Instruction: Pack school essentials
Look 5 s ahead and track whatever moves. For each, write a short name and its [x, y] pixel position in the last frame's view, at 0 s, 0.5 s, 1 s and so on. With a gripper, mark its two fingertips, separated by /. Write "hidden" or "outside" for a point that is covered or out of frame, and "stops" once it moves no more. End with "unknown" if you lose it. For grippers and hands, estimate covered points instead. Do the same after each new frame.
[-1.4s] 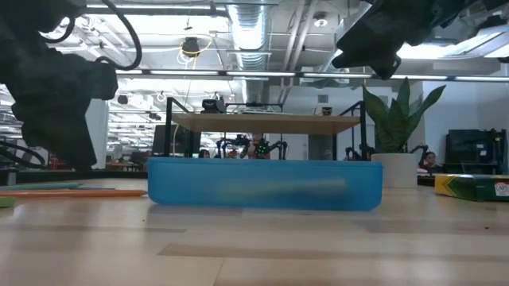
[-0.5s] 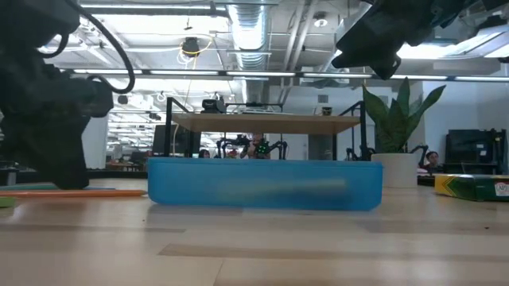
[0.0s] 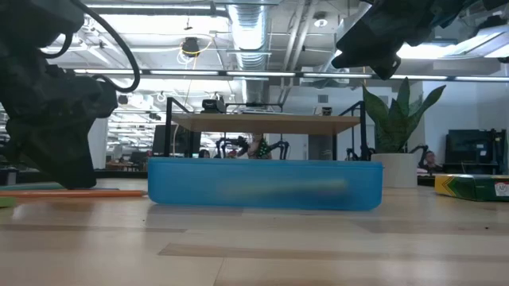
blue eraser: [95, 189] [120, 152] [144, 115] [167, 89] [187, 108] hidden hidden hidden hidden hidden hidden
teal pencil: [36, 187] [36, 187] [36, 187] [36, 187] [36, 187] [36, 187] [36, 187] [36, 187] [34, 187] [41, 187] [49, 188]
pale yellow marker: [282, 189] [282, 189] [282, 189] [282, 189] [282, 189] [282, 190] [278, 193] [274, 194] stops
robot's left gripper: [81, 195]/[88, 190] [92, 189]/[92, 189] [120, 150]/[121, 150] [160, 77]/[160, 77] [176, 101]/[176, 101] [178, 114]/[176, 100] [69, 154]/[76, 149] [18, 182]/[25, 181] outside outside [7, 194]/[7, 194]
robot's right gripper: [338, 47]/[334, 64] [338, 47]/[334, 64] [338, 47]/[334, 64] [337, 48]/[334, 65] [338, 49]/[334, 66] [338, 50]/[335, 66] [338, 55]/[335, 71] stops

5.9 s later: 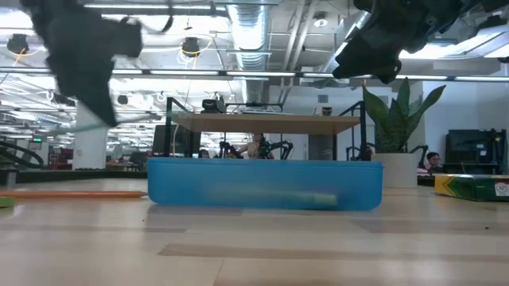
teal pencil: [99, 126] [185, 116] [254, 115] [257, 145] [260, 174] [262, 192] stops
orange pencil: [68, 194] [68, 194] [68, 194] [68, 194] [68, 194] [68, 194] [68, 194] [68, 194] [68, 194] [82, 172] [105, 136]
robot's left gripper: [114, 125]/[114, 125] [191, 88]/[191, 88] [244, 127]/[244, 127] [243, 150]/[242, 149] [175, 120]/[170, 122] [96, 132]/[87, 130] [12, 173]/outside outside outside outside outside
robot's right gripper: [337, 60]/[335, 75] [350, 64]/[347, 78] [369, 43]/[366, 57] [365, 48]/[363, 60] stops

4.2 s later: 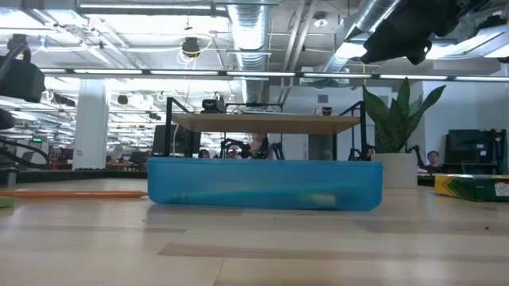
orange pencil: [68, 194] [91, 157] [114, 121] [160, 107] [241, 128] [272, 151] [270, 176] [269, 188] stops
robot's left gripper: outside outside [22, 166]/[22, 166] [123, 93]/[123, 93] [197, 133]/[197, 133] [207, 160]/[203, 159] [217, 126]/[209, 122] [212, 72]/[206, 65] [247, 9]/[246, 2] [250, 10]/[250, 3] [250, 13]/[250, 6]
robot's right gripper: [365, 47]/[363, 60] [365, 47]/[363, 60] [364, 47]/[362, 60] [362, 48]/[361, 59] [362, 49]/[361, 60] [363, 49]/[362, 61] [364, 51]/[363, 63] [364, 52]/[363, 63] [362, 54]/[362, 65] [364, 91]/[369, 98] [418, 136]/[433, 139]

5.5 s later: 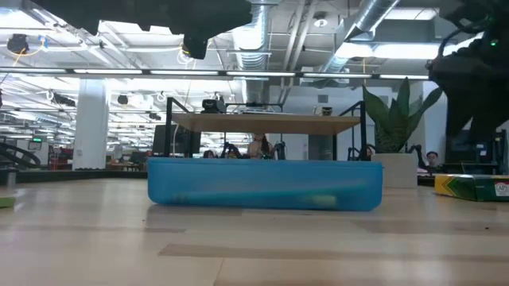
yellow and green crayon box: [479, 188] [479, 188] [479, 188] [474, 188] [469, 188] [463, 188] [452, 188] [452, 187] [455, 183] [443, 169] [385, 131]
robot's left gripper: [250, 17]/[249, 10] [250, 15]/[250, 8] [250, 15]/[250, 8] [250, 15]/[250, 8] [250, 16]/[250, 9] [250, 17]/[250, 10] [250, 16]/[250, 9] [250, 18]/[249, 11] [250, 17]/[249, 11] [247, 12]/[246, 5] outside
robot's right gripper: [446, 136]/[469, 143] [437, 139]/[466, 147] [446, 148]/[486, 156] [451, 158]/[499, 163] [461, 175]/[507, 176] [434, 172]/[480, 181] [408, 173]/[455, 184] [421, 203]/[460, 204] [428, 192]/[456, 195] [418, 174]/[442, 182] [350, 88]/[366, 115]

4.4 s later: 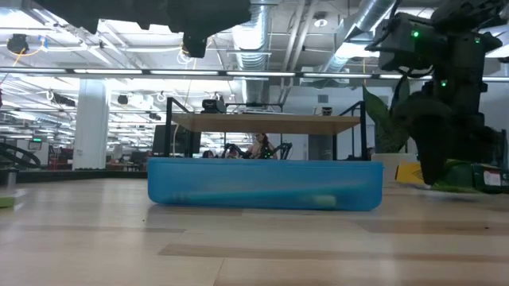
yellow and green crayon box: [454, 176] [397, 138] [339, 101] [303, 88] [297, 114] [292, 139] [291, 164] [291, 173] stops
robot's left gripper: [249, 16]/[249, 9] outside outside outside outside outside outside outside outside outside outside
robot's right gripper: [424, 182]/[449, 188] [365, 109]/[382, 131] [311, 58]/[323, 92] [281, 90]/[289, 117] [279, 149]/[287, 161] [279, 148]/[289, 160] [279, 147]/[290, 162] [293, 54]/[302, 70] [359, 32]/[363, 51] [352, 42]/[357, 67] [340, 22]/[340, 53]

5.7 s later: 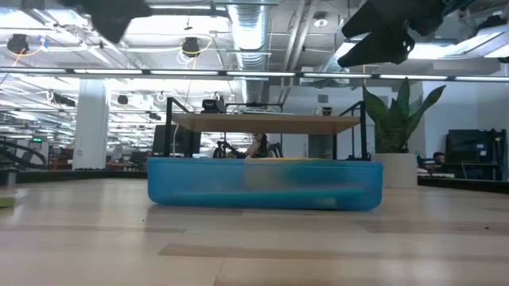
robot's left gripper: [152, 9]/[146, 1] [66, 13]/[60, 7] [3, 77]/outside outside outside outside outside outside outside outside outside

